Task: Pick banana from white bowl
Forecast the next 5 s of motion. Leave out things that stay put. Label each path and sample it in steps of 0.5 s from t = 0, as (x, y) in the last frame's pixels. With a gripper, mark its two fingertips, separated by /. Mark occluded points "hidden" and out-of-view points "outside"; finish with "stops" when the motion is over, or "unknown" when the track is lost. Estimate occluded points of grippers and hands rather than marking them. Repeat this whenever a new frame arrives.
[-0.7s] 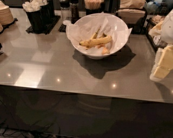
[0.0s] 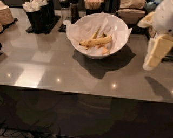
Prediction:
robot gripper: (147, 68)/(139, 25) (123, 51)/(107, 14) (102, 39)/(84, 5) (103, 40)/(89, 6) (103, 40)/(92, 9) (102, 41)/(93, 13) (99, 42)/(92, 18) (97, 43)/(91, 24) (96, 47)/(91, 31) (94, 48)/(90, 35) (93, 48)/(91, 36)

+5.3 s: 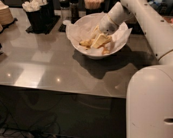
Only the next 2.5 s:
spotted yellow banana: (96, 42) (97, 41) (99, 37) (104, 30) (109, 32) (111, 36)
robot gripper: (92, 48)/(91, 37) (93, 45)/(92, 36) (96, 41)/(95, 32) (101, 35)/(101, 25) (106, 37)/(105, 26) (108, 41)/(106, 30)

